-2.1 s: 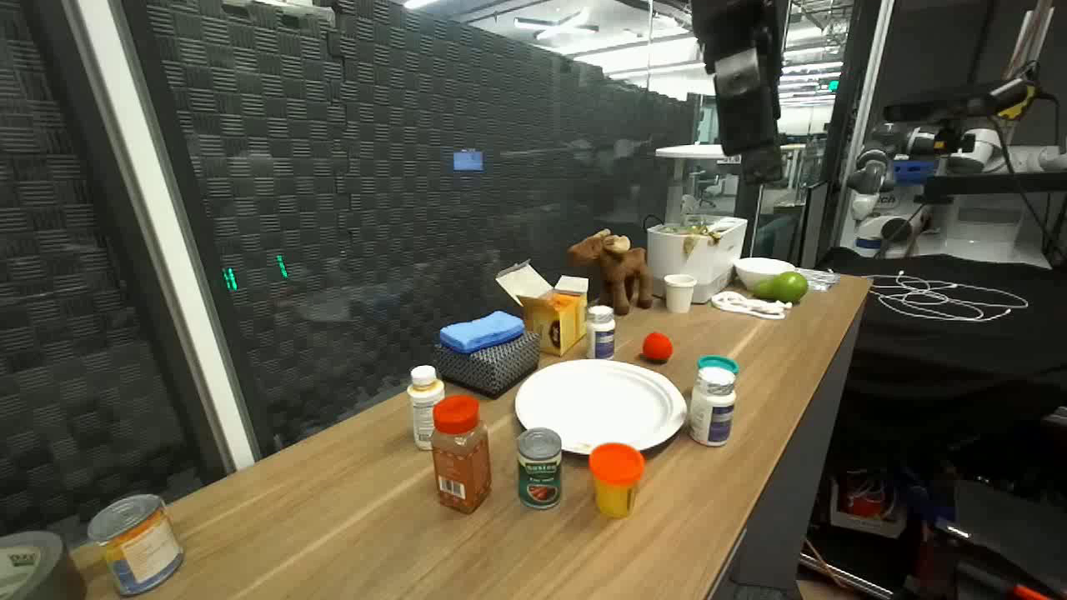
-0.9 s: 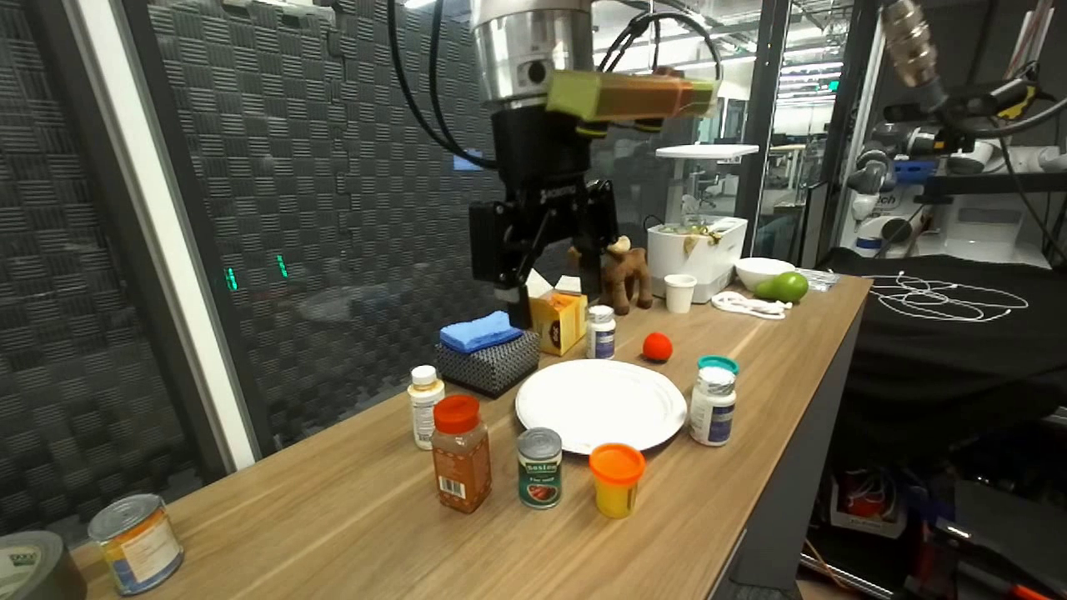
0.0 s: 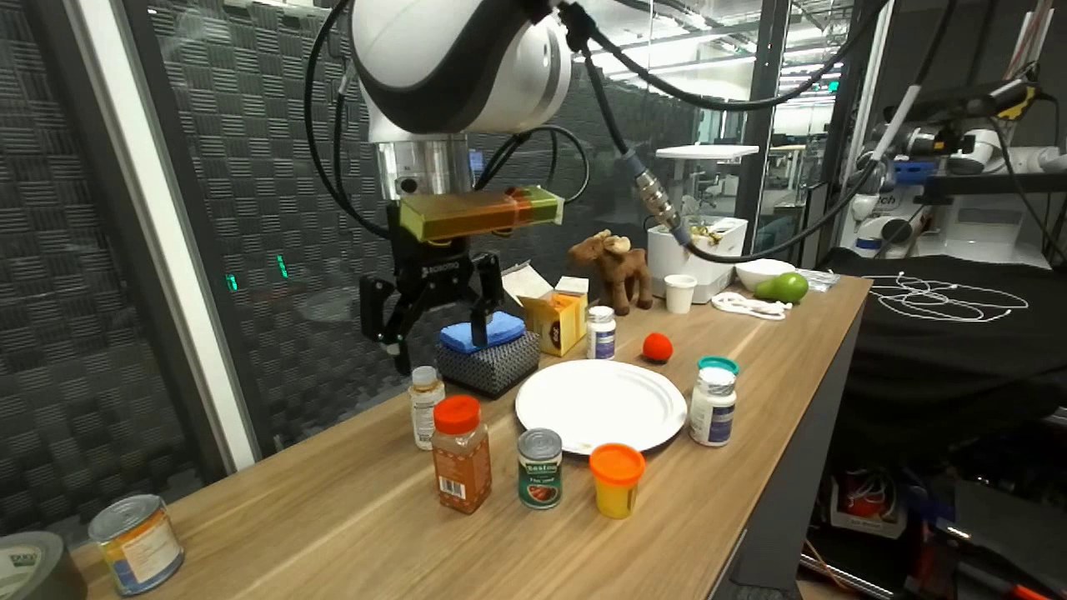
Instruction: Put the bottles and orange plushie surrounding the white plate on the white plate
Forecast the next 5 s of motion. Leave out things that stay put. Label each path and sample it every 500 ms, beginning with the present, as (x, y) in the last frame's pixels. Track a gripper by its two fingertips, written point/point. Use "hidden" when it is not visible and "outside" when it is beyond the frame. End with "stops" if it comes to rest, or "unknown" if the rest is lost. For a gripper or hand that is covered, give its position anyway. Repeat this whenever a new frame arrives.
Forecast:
slim white pill bottle: (429, 408) (429, 408) (423, 407) (417, 388) (434, 338) (494, 331) (544, 351) (565, 360) (584, 368) stops
gripper: (479, 345)/(410, 370) (463, 363)/(395, 388) (438, 377)/(400, 391) (422, 366)/(399, 374) (432, 297)/(408, 303) (504, 292)/(482, 297) (558, 331)/(539, 336) (579, 337)/(560, 342) (586, 325)/(546, 335) (529, 288)/(461, 303) (499, 372)/(434, 410)

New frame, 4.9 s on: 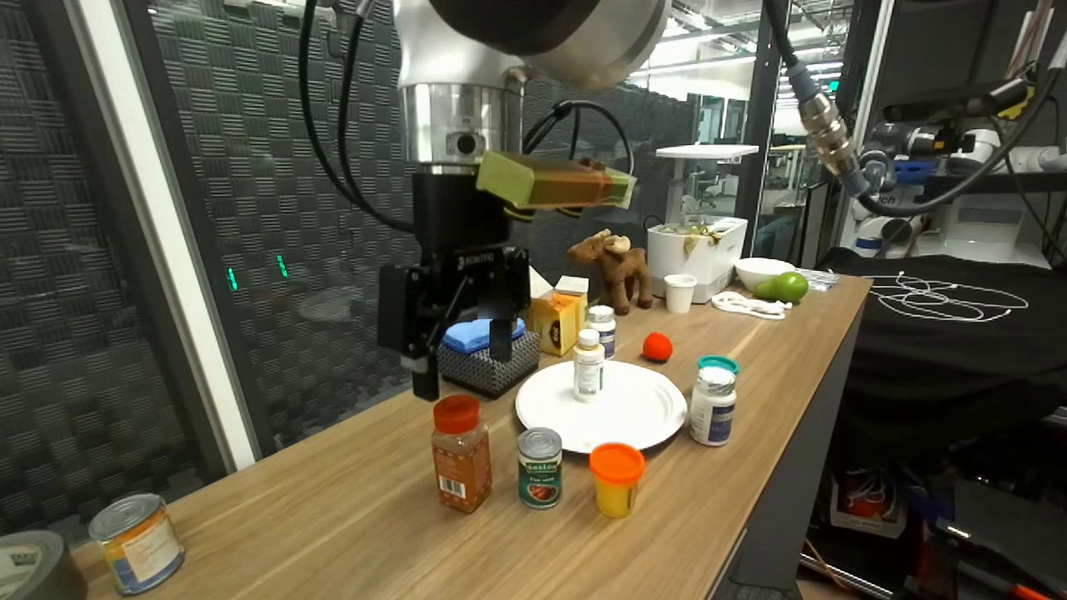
spice bottle with red cap: (460, 455) (460, 455) (461, 455) (461, 454) (458, 423) (494, 353) (554, 344) (607, 367) (621, 377) (614, 379) (607, 382)
gripper: (498, 360)/(431, 395) (503, 407)/(448, 457) (492, 390)/(443, 441) (480, 403)/(443, 441) (473, 375)/(447, 398) (498, 278)/(467, 291) (595, 308)/(566, 323) (642, 334)/(611, 349) (638, 339)/(608, 349) (632, 350)/(602, 359) (626, 349)/(596, 358)

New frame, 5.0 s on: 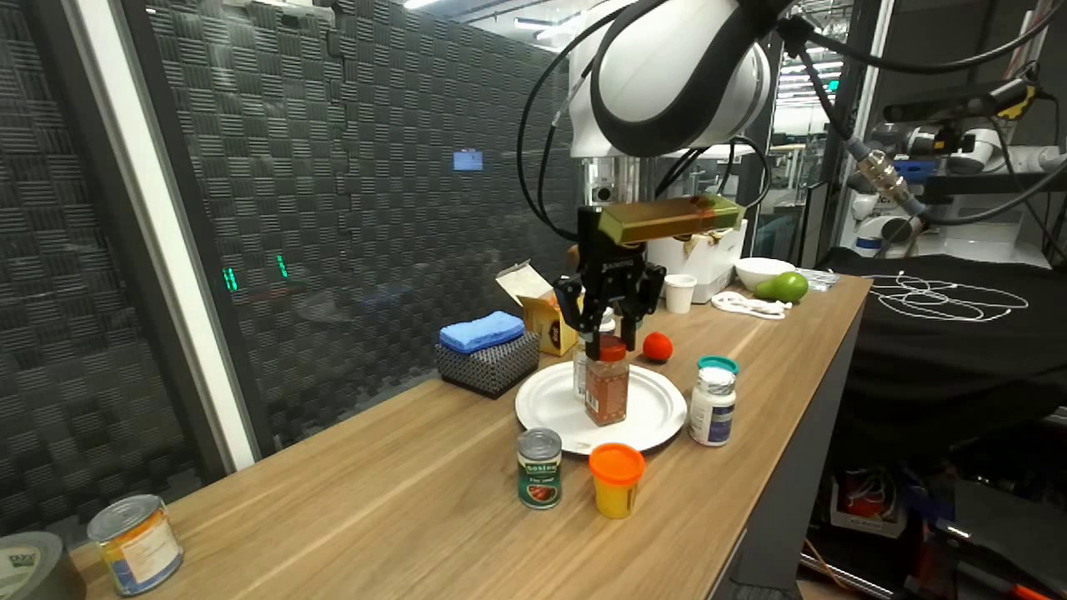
white bottle with blue label: (600, 333) (600, 333) (600, 333) (600, 333) (600, 333) (600, 333) (599, 332) (593, 319) (578, 298) (538, 308) (538, 345)
gripper: (626, 349)/(596, 358) (625, 332)/(575, 346) (627, 279)/(567, 292) (647, 274)/(592, 285) (645, 306)/(595, 316) (638, 311)/(590, 321) (617, 315)/(590, 320) (610, 309)/(587, 313) (592, 259)/(567, 265) (538, 266)/(512, 276) (549, 321)/(526, 335)

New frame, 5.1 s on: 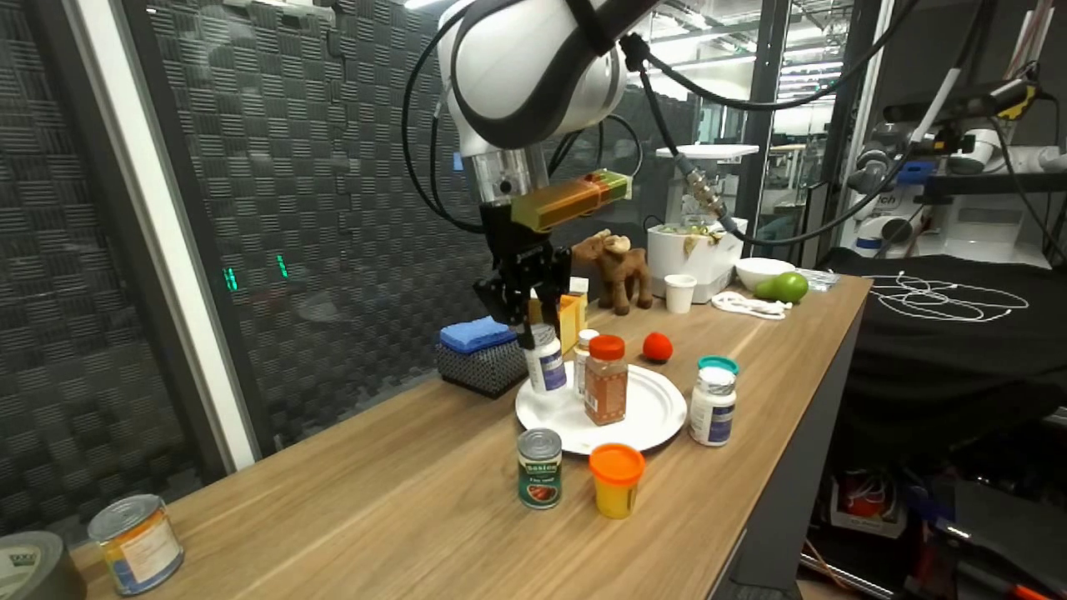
white bottle with blue label: (544, 358) (552, 375) stops
white bottle with blue label: (712, 407) (712, 407) (712, 407) (712, 407) (712, 407) (712, 407) (712, 407) (712, 407) (712, 407) (709, 399) (697, 380)
gripper: (552, 332)/(530, 346) (560, 347)/(539, 361) (563, 350)/(538, 364) (550, 315)/(500, 334) (567, 250)/(507, 258) (674, 251)/(604, 258) (765, 303)/(695, 319) (768, 343)/(700, 360) (755, 375)/(690, 392) (732, 384)/(695, 392) (725, 347)/(693, 353)

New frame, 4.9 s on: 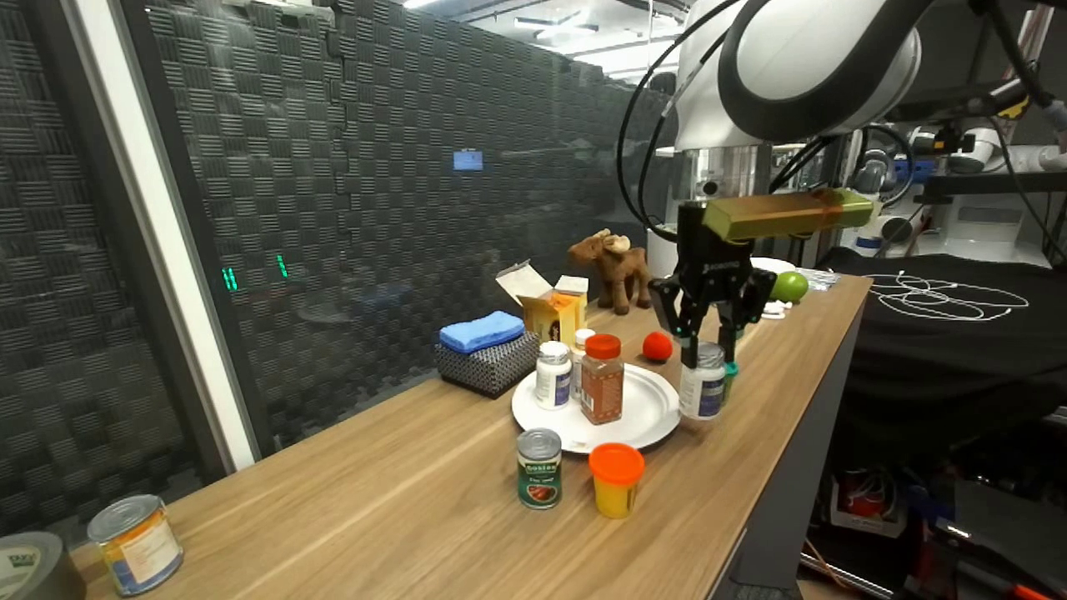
white bottle with blue label: (702, 382) (684, 374) (666, 366) (645, 364) (621, 365) (612, 366) stops
gripper: (723, 359)/(692, 365) (724, 326)/(691, 332) (696, 344)/(666, 349) (653, 337)/(623, 338) (635, 346)/(606, 347) (631, 346)/(601, 350) (636, 277)/(575, 281) (673, 249)/(607, 251) (740, 311)/(677, 323) (764, 343)/(705, 358) (762, 355)/(704, 370)

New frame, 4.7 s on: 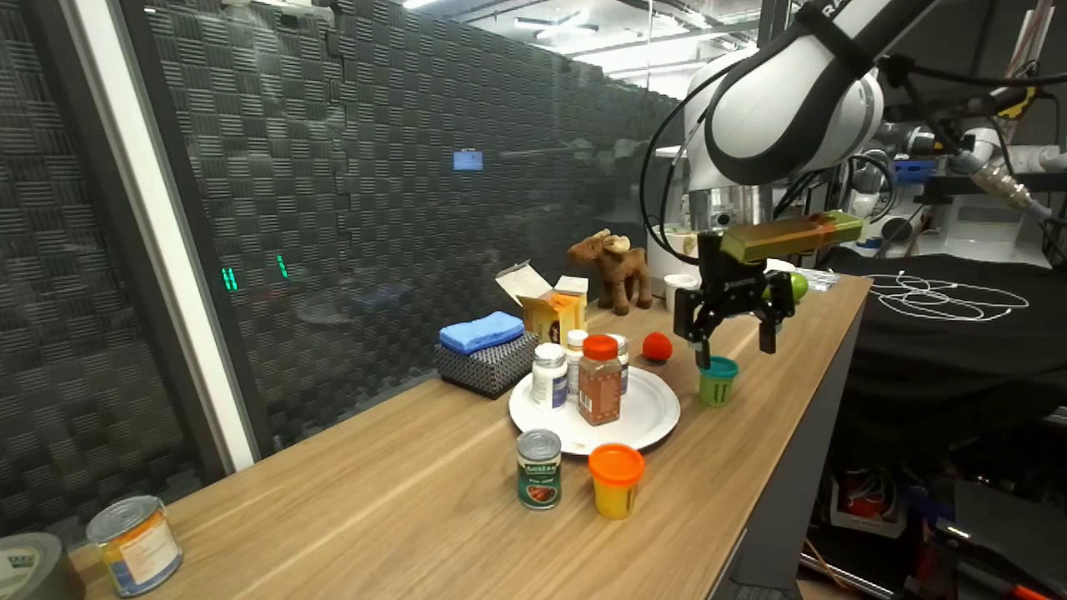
green tub with teal lid: (717, 380) (717, 380) (717, 380) (709, 371) (668, 352) (660, 369) (659, 378) (654, 381) (649, 385) (646, 389) (643, 391)
gripper: (766, 352)/(707, 368) (757, 357)/(699, 372) (744, 367)/(690, 379) (729, 367)/(697, 374) (686, 329)/(656, 339) (674, 364)/(648, 378) (677, 363)/(652, 376) (671, 374)/(648, 388) (664, 369)/(643, 383) (662, 374)/(636, 391) (658, 353)/(624, 375)

